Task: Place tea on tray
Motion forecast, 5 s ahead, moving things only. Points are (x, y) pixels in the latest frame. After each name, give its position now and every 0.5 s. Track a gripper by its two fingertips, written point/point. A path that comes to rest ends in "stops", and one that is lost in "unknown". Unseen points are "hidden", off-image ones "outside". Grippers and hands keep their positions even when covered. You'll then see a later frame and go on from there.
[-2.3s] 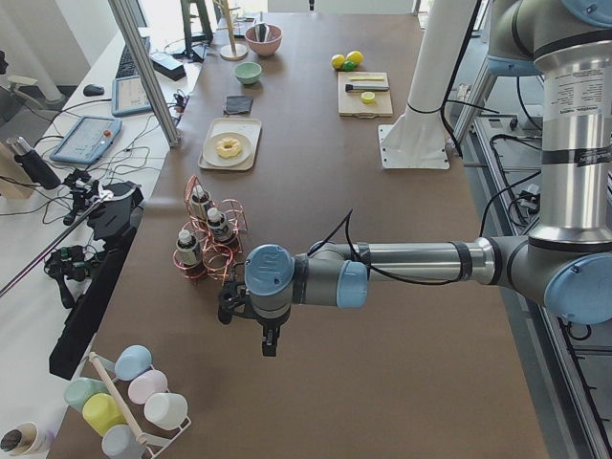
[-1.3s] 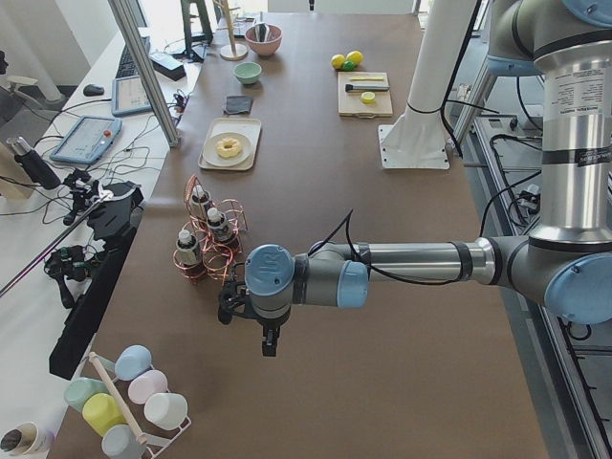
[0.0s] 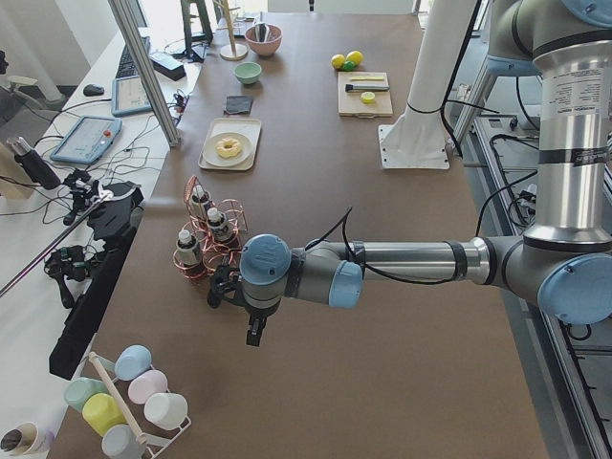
robot's left gripper: (256, 337)/(265, 301) (253, 334)/(264, 299) (246, 316)/(261, 283) (221, 286)/(240, 255) (211, 257)/(225, 230) (219, 241)/(229, 215) (228, 230)/(237, 207) (225, 224)/(236, 205) (219, 222)/(228, 205) (212, 221)/(221, 205) (208, 222)/(217, 206)

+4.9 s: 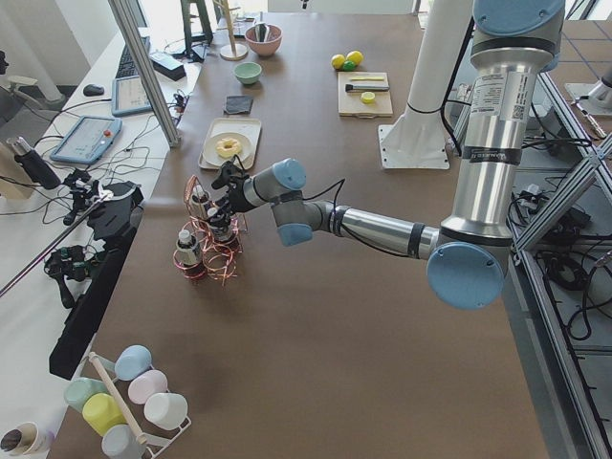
tea bottle with white cap: (222, 230) (222, 230) (222, 230) (222, 230) (219, 227) (223, 208) (229, 185) (246, 163) (268, 141) (291, 120) (296, 120)
robot's left gripper: (209, 222)/(217, 206) (206, 219)/(214, 204) (206, 223)/(214, 208) (207, 219)/(211, 211) (203, 212)/(208, 204) (199, 202)/(203, 193) (204, 174)/(209, 165) (226, 128)/(233, 121) (252, 99)/(257, 94) (282, 98)/(287, 94) (296, 100)/(301, 96)

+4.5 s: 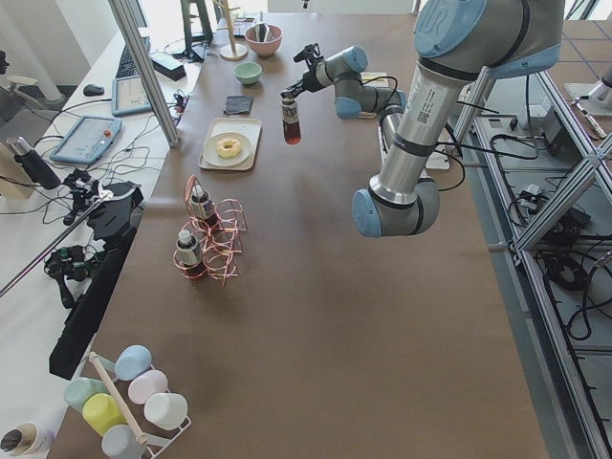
robot's left gripper: (282, 98)/(287, 94) (297, 100)/(301, 96) (296, 100)/(300, 96) (294, 104)/(299, 100) (293, 106)/(297, 102) (291, 107)/(299, 99) (290, 102)/(303, 90) (270, 131)/(284, 117) (259, 187)/(273, 165) (272, 268)/(283, 240) (280, 309)/(292, 279)
robot's right gripper: (307, 17)/(305, 10) (306, 16)/(305, 9) (305, 16)/(304, 9) (305, 16)/(304, 9) (305, 16)/(304, 9) (305, 16)/(304, 9) (305, 16)/(304, 9) (299, 13)/(298, 6) (293, 13)/(293, 8) (291, 30)/(292, 26) (295, 62)/(294, 57)

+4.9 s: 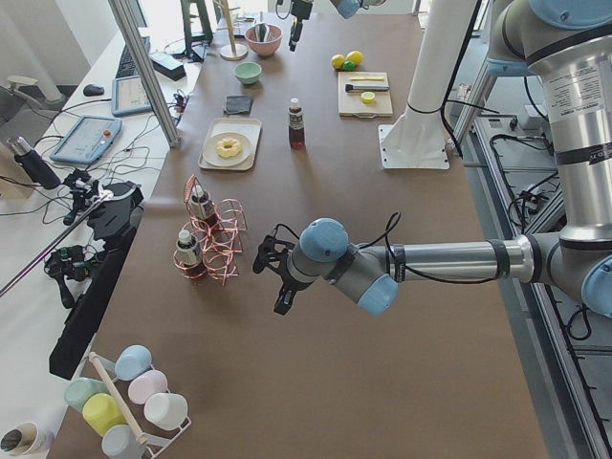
robot's left gripper: (278, 304)/(290, 274) (286, 327)/(297, 295) (288, 331)/(299, 299) (289, 334)/(299, 301) stops
robot's right gripper: (293, 56)/(292, 51) (305, 80)/(304, 72) (302, 96)/(303, 85) (299, 106)/(300, 94) (298, 109)/(299, 98) (298, 110)/(299, 100) (297, 112)/(297, 102) stops

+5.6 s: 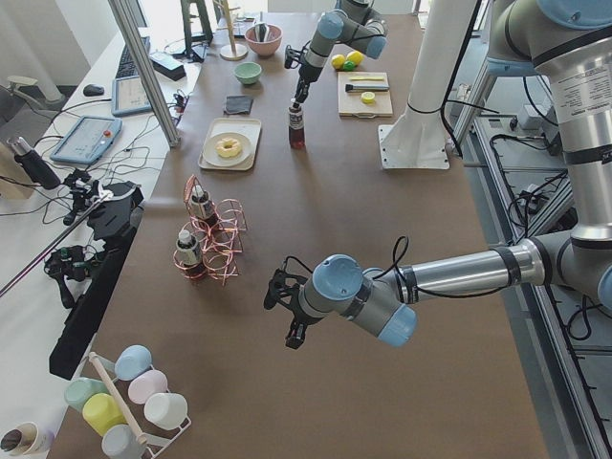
tea bottle with white cap: (296, 126) (276, 119) (255, 111) (236, 105) (235, 108) stops
robot's left gripper: (289, 338)/(300, 306) (289, 337)/(300, 305) (290, 334)/(301, 301) (289, 331)/(300, 298) (287, 329)/(299, 296) (285, 327)/(297, 295) (285, 327)/(297, 295) (285, 328)/(297, 295) (284, 326)/(297, 294) (284, 327)/(296, 294) (295, 346)/(304, 312)
robot's right gripper: (296, 113)/(296, 107) (290, 105)/(291, 100) (262, 85)/(263, 80) (233, 90)/(234, 85) (230, 94)/(232, 89) (233, 97)/(234, 93) (234, 99)/(235, 94) (231, 99)/(235, 87) (232, 65)/(237, 55) (263, 27)/(265, 16) (299, 15)/(296, 5)

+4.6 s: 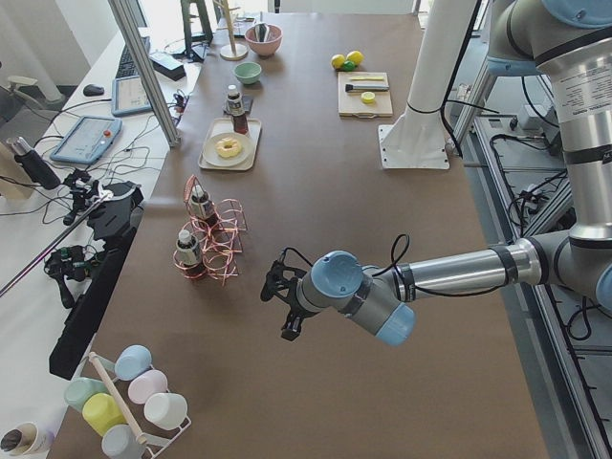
robot's left gripper: (285, 328)/(297, 296) (300, 358)/(308, 324) (310, 380)/(315, 345) (304, 383)/(309, 346) (274, 367)/(277, 328) (273, 367)/(275, 329) (276, 369)/(277, 330) (278, 370)/(279, 331) stops
robot's right gripper: (275, 22)/(275, 11) (305, 14)/(303, 4) (313, 17)/(312, 7) stops

